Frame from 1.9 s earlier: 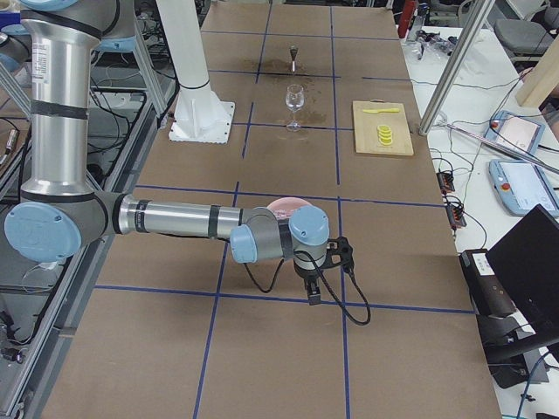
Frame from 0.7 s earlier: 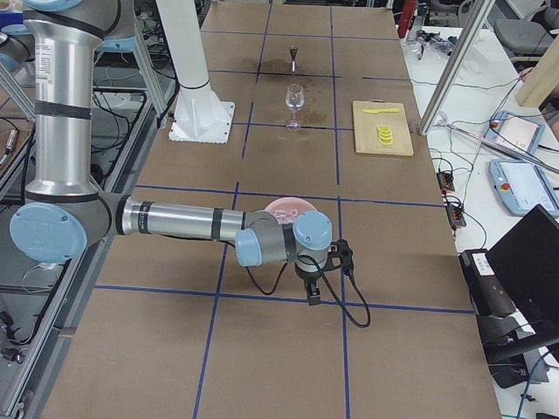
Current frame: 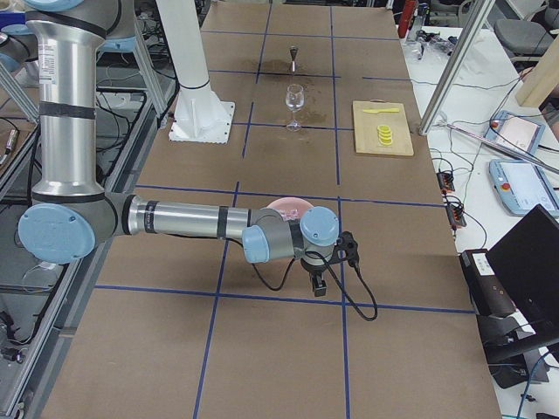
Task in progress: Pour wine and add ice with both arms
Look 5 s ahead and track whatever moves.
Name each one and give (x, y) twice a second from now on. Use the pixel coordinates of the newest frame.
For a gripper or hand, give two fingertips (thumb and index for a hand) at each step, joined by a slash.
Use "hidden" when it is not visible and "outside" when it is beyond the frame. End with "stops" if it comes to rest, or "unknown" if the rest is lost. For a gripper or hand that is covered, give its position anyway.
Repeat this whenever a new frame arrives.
robot's left gripper: outside (317, 4)/(309, 6) (315, 23)/(307, 28) (309, 31)/(304, 38) (298, 38)/(294, 45) (293, 39)/(290, 47) (291, 47)/(287, 56) (291, 50)/(288, 60) (292, 57)/(289, 66) (295, 55)/(293, 63) (295, 57)/(294, 63)
robot's right gripper: (309, 260)/(316, 289) (308, 253)/(316, 281) (307, 249)/(315, 277) stops

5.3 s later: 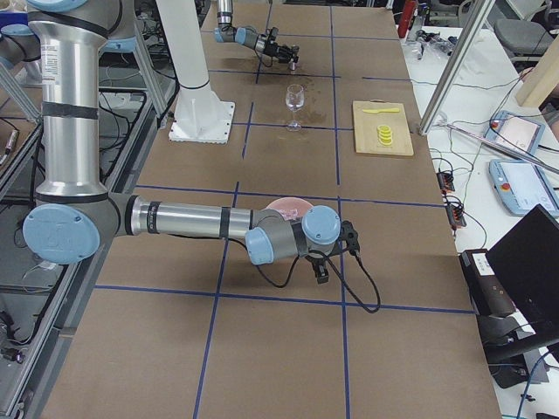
steel jigger: (293, 58) (296, 57) (298, 58) (299, 62) (299, 65) (298, 68) (297, 69) (297, 70) (297, 71) (298, 73) (300, 75)
robot's left gripper: (296, 59)/(295, 62) (298, 57)/(297, 59) (300, 61)/(300, 63) (304, 66)/(303, 68) (303, 68)/(302, 71) (302, 71)/(300, 74) (302, 75)/(300, 79) stops

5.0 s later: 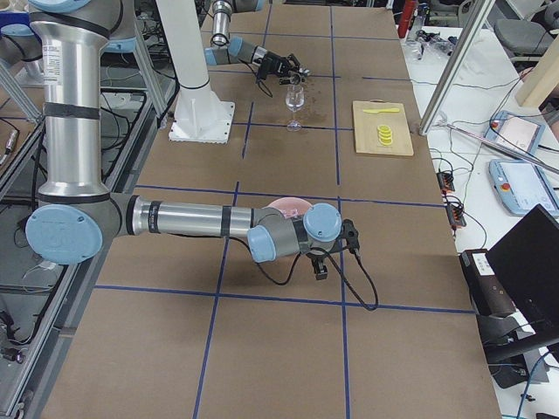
steel jigger: (300, 75) (302, 73) (304, 70) (306, 67) (302, 56) (300, 46) (299, 37) (297, 29) (297, 33) (297, 37) (295, 41)
robot's left gripper: (305, 78)/(303, 82) (309, 74)/(307, 78) (311, 72)/(309, 75) (312, 68)/(311, 71) (312, 54)/(311, 59) (308, 38)/(308, 42) (306, 27)/(305, 31) (305, 26)/(304, 30) (303, 29)/(301, 32) (301, 38)/(299, 40) (296, 49)/(294, 51)
robot's right gripper: (310, 243)/(317, 271) (310, 244)/(316, 272) (313, 249)/(320, 277) (317, 244)/(323, 272) (322, 223)/(326, 251) (322, 212)/(327, 239) (321, 210)/(326, 236) (320, 212)/(325, 239) stops

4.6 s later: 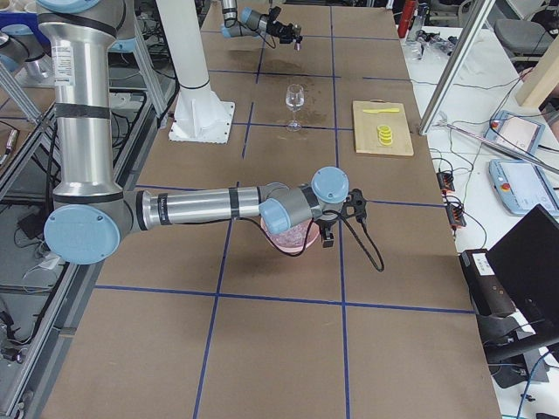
steel jigger: (297, 38) (295, 42) (292, 47) (290, 51) (289, 52) stops
robot's left gripper: (300, 40)/(298, 43) (296, 50)/(294, 52) (293, 53)/(291, 55) (292, 54)/(290, 56) (291, 55)/(289, 57) (290, 56)/(288, 58) (290, 56)/(287, 58) (290, 52)/(282, 59) (283, 49)/(274, 54) (273, 39)/(262, 43) (279, 32)/(269, 37)

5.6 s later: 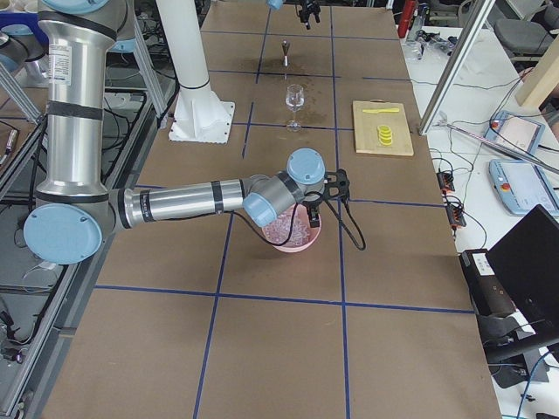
clear ice cube: (287, 232) (287, 232) (287, 232) (287, 232) (289, 221) (297, 182) (296, 138) (294, 94) (293, 75) (293, 75) (293, 87)
robot's left gripper: (316, 24)/(307, 30) (330, 13)/(323, 19) (328, 8)/(322, 13) stops
robot's right gripper: (310, 194)/(314, 220) (299, 198)/(301, 223) (289, 211)/(289, 234) (287, 219)/(285, 238) (289, 220)/(288, 225) (300, 175)/(300, 181) (305, 116)/(304, 122) (295, 77)/(293, 82) (290, 74)/(288, 78) stops

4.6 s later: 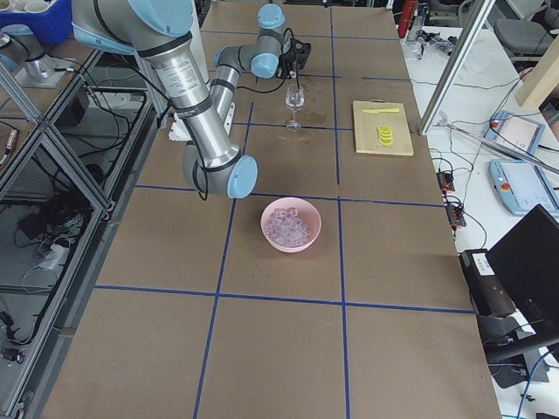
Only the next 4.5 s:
clear ice cube: (293, 75) (293, 89) (294, 103) hidden hidden (294, 103) stops
human hand: outside outside outside outside outside outside outside outside (22, 299)/(28, 307) (37, 266)/(45, 271)
robot's left gripper: (328, 5)/(325, 9) (327, 4)/(324, 8) (326, 4)/(323, 8) (329, 2)/(322, 9) outside outside outside outside/(305, 0) outside/(302, 1) outside/(301, 2)
robot's right gripper: (290, 74)/(288, 79) (292, 74)/(288, 83) (295, 77)/(291, 88) (305, 114)/(300, 124) (319, 160)/(318, 173) (328, 206)/(330, 230) (307, 241)/(311, 269) (301, 246)/(304, 274) (301, 247)/(304, 276) (297, 248)/(300, 277)

